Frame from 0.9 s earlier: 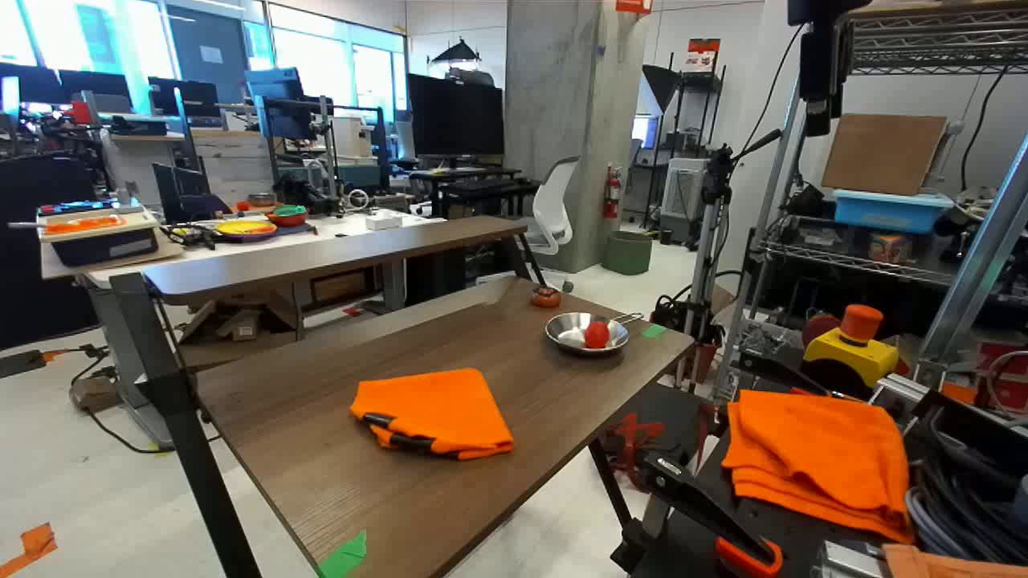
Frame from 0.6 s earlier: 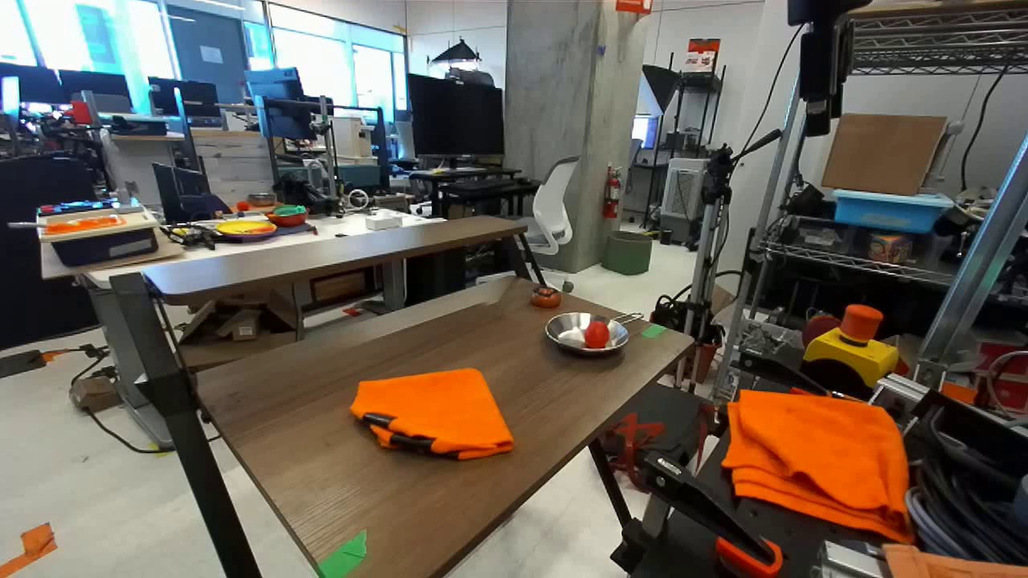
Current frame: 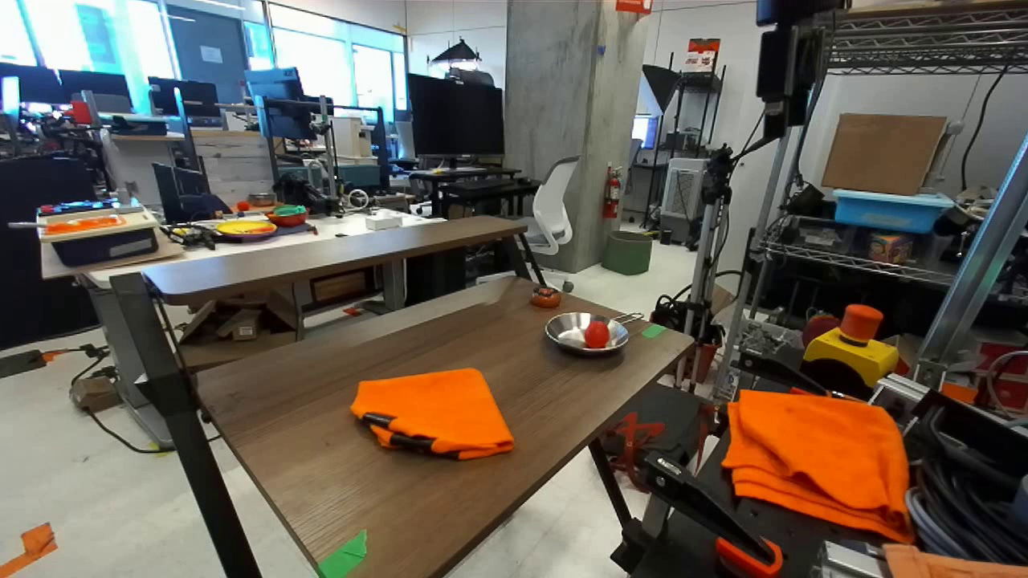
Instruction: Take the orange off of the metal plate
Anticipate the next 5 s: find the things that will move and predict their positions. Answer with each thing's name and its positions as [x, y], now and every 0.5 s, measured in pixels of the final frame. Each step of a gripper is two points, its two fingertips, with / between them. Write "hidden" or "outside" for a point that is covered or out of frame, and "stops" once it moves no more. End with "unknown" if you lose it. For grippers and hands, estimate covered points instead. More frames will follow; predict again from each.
small orange fruit: [596, 336] [596, 336] [596, 336] [596, 336] [596, 336] [593, 336] [570, 303] [541, 263] [513, 222] [479, 260] [477, 300]
gripper: [797, 127]/[778, 138] [686, 177]/[650, 177] [621, 234]/[580, 234] [601, 279]/[559, 283] [606, 315]/[562, 323] [604, 329]/[567, 340] [596, 333]/[574, 339] [577, 272]/[553, 274] [528, 220]/[503, 219] [491, 263]/[465, 263] [491, 302]/[465, 303]

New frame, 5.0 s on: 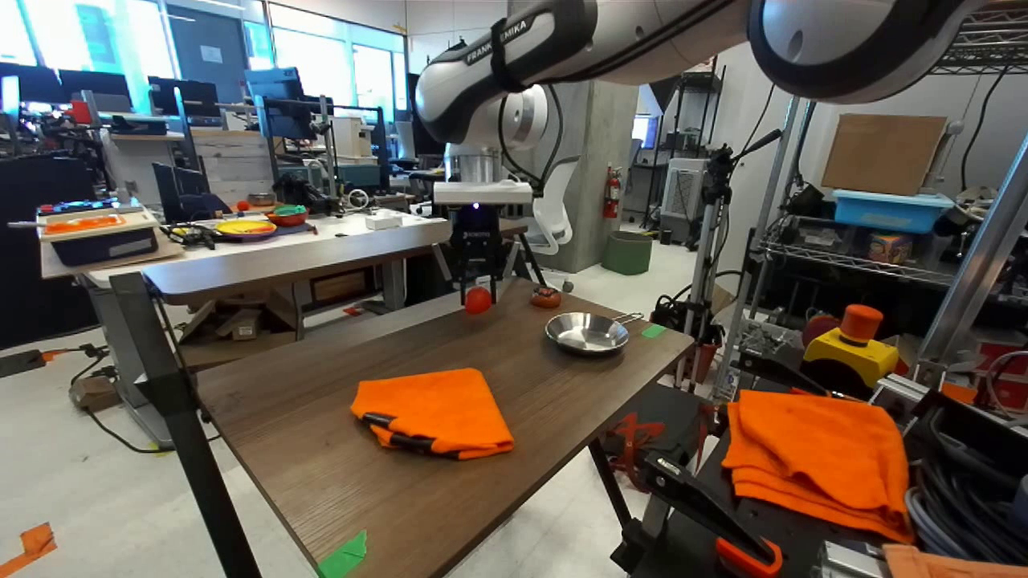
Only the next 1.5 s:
small orange fruit: [477, 300] [488, 320] [495, 323] [496, 323]
gripper: [491, 302]/[465, 303] [502, 319]/[477, 322] [516, 314]/[475, 319] [493, 253]/[442, 256]

